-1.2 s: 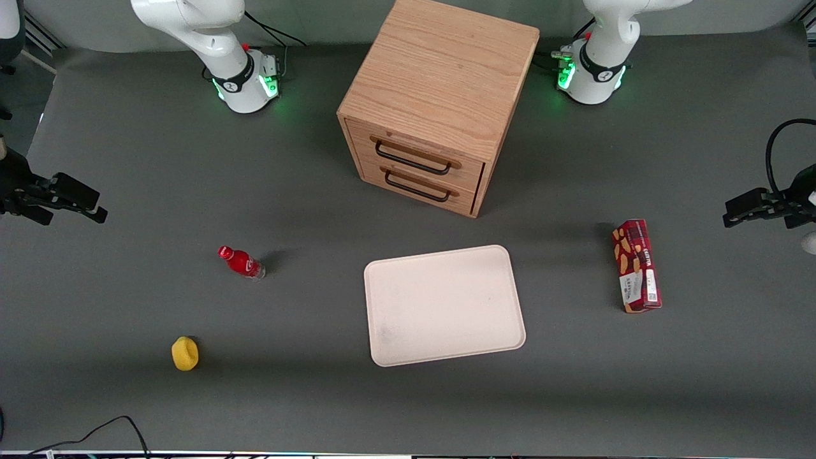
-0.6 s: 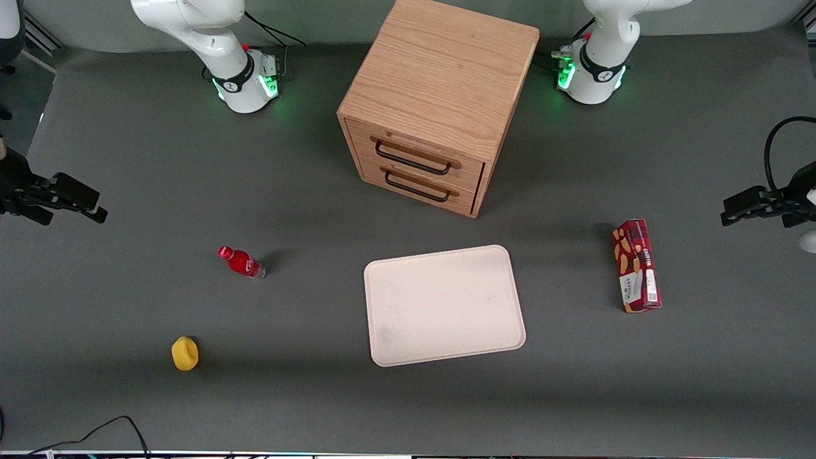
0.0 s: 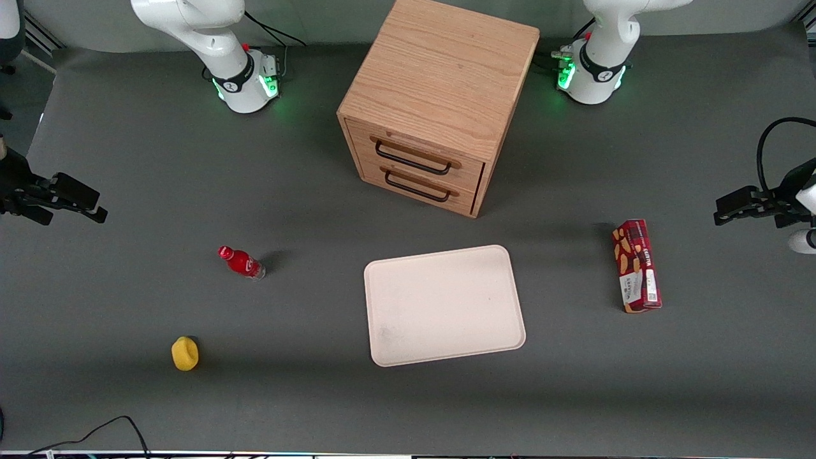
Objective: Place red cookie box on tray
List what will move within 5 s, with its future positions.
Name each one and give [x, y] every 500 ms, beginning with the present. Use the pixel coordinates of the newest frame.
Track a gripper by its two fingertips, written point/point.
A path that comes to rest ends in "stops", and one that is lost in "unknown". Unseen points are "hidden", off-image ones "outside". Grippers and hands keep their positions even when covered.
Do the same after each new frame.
red cookie box: [636, 265] [636, 265] [636, 265] [636, 265] [635, 266] [601, 271] [539, 277] [499, 286] stops
gripper: [716, 221]/[773, 223] [705, 225]/[759, 227] [665, 266]/[710, 268] [633, 290]/[669, 291] [634, 291]/[646, 292] [634, 296]/[644, 296] [533, 306]/[542, 305] [501, 315]/[509, 314] [501, 319]/[517, 316] [525, 315]/[565, 306] [664, 277]/[718, 273]

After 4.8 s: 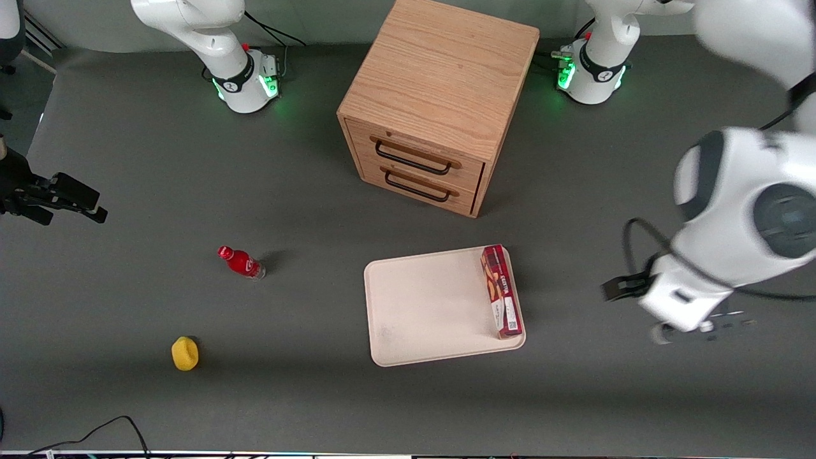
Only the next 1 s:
gripper: [614, 296]/[664, 288] [722, 245]/[782, 243] [708, 220]/[762, 220]

